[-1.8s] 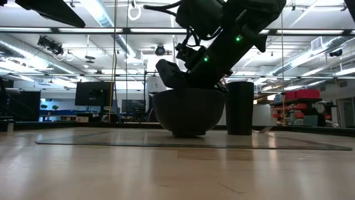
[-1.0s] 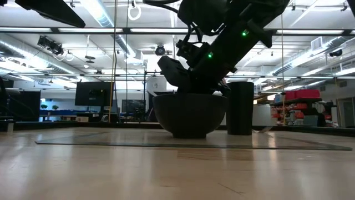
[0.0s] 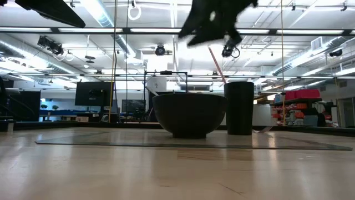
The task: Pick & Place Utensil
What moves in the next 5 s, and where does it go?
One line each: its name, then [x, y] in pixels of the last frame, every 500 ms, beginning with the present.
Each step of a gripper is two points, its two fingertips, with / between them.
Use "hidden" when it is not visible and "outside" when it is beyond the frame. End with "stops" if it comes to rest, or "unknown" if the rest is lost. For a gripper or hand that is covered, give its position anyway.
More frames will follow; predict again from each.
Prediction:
gray and pink utensil: [257, 130] [257, 130] [257, 130] [257, 130] [257, 130] [257, 130] [258, 130] [257, 127] [255, 95] [244, 54] [219, 29]
robot's right gripper: [179, 39]/[188, 47] outside/[226, 1] [245, 43]/[253, 46] [248, 91]/[257, 92] [248, 122]/[257, 122] [248, 133]/[256, 132] [252, 134]/[254, 134] [258, 128]/[259, 128] [254, 94]/[255, 94] [238, 53]/[239, 53] [219, 18]/[220, 19]

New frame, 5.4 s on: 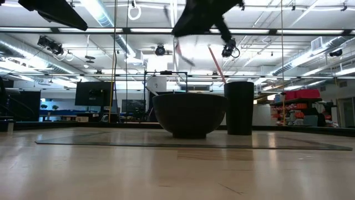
gray and pink utensil: [177, 40] [179, 58] [180, 76] [181, 91] [178, 96] [176, 101] [174, 104] [174, 107] hidden [174, 107] [174, 107]
white plastic utensil: [168, 104] [168, 104] [168, 104] [168, 104] [168, 104] [168, 104] [168, 104] [169, 104] hidden [179, 109] [179, 109]
robot's right gripper: [174, 33]/[175, 33] [176, 69]/[177, 69] [178, 87]/[179, 87] [174, 77]/[174, 77] [172, 86]/[172, 86] [177, 98]/[177, 98] [175, 101]/[176, 101] [175, 106]/[177, 106] [176, 107]/[178, 108] [174, 108]/[180, 109] [181, 91]/[187, 92]

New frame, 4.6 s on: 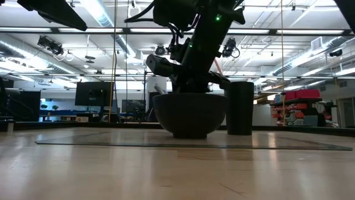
robot's left gripper: [88, 28]/[87, 26] [88, 28]/[87, 26] [90, 26]/[89, 23] [96, 26]/[97, 24] [105, 24]/[106, 22] [119, 21]/[120, 18] [129, 11]/[129, 7] [126, 14]/[125, 11] [127, 22]/[128, 21] [128, 37]/[127, 37] [114, 50]/[114, 50]
robot's right gripper: [174, 107]/[180, 108] [180, 82]/[186, 83] [168, 48]/[169, 48] outside outside outside [270, 3]/[270, 5] [279, 17]/[278, 18] [288, 16]/[287, 17] [282, 44]/[281, 44] [282, 45]/[281, 46]

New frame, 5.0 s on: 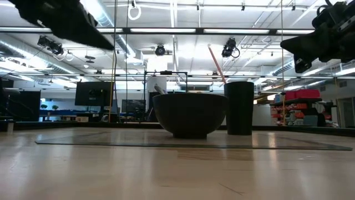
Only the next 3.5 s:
robot's left gripper: [114, 50]/[114, 50] [102, 32]/[102, 32] [84, 24]/[84, 24] [85, 33]/[85, 32] [87, 40]/[87, 39] stops

